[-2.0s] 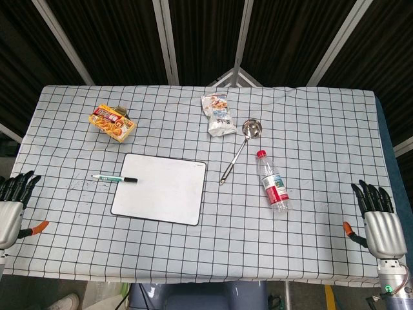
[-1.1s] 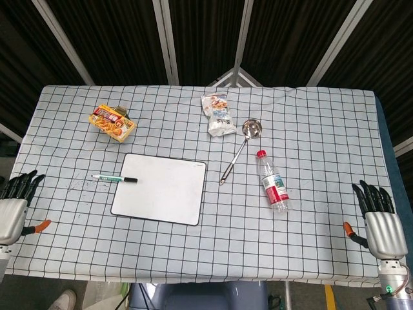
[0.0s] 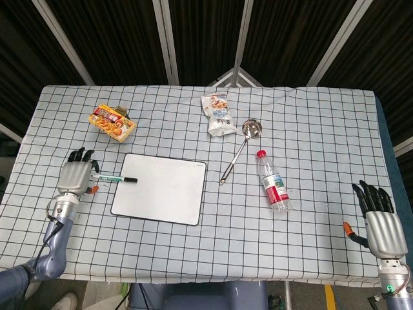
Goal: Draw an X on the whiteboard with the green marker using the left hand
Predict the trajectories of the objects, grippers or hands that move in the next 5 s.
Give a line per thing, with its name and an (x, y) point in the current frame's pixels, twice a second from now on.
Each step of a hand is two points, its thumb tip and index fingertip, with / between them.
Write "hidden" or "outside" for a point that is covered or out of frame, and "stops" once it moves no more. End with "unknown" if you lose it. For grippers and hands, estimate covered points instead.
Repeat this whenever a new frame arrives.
green marker: (114, 178) (114, 178) (117, 176) (119, 177) (130, 177) (155, 177) (165, 178) (173, 181) (180, 185) (185, 189) (188, 192)
left robot hand: (97, 187)/(98, 172) (111, 183)/(112, 172) (117, 181)/(118, 173) (121, 181)/(121, 174) (131, 181)/(132, 174) (155, 181)/(156, 174) (165, 182)/(167, 175) (173, 185)/(174, 178) (179, 188)/(180, 182) (185, 192)/(187, 186) (188, 196)/(190, 190)

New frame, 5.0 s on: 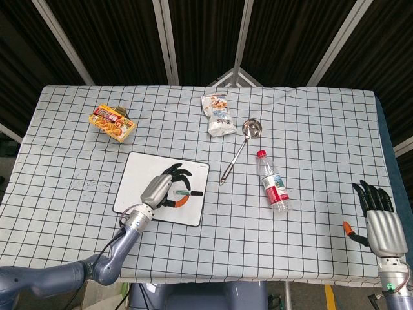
green marker: (188, 192) (182, 191) (163, 175) (170, 169) (182, 178) (179, 183) (167, 189) (156, 188) (174, 182) (182, 184) (184, 184)
left robot hand: (188, 196)/(190, 190) (182, 194)/(184, 187) (163, 179)/(165, 172) (170, 172)/(171, 165) (182, 182)/(183, 175) (179, 186)/(180, 180) (167, 192)/(169, 186) (156, 192)/(157, 185) (174, 185)/(175, 178) (181, 188)/(183, 181) (184, 188)/(185, 181)

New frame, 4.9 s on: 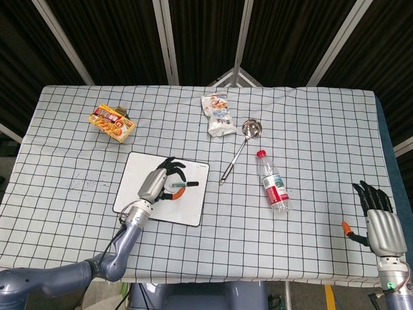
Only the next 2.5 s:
green marker: (184, 185) (185, 182) (175, 175) (141, 180) (118, 187) (114, 188)
left robot hand: (184, 188)/(185, 181) (185, 186)/(186, 179) (175, 178)/(177, 171) (140, 183)/(142, 177) (115, 190)/(117, 183) (111, 194)/(115, 174)

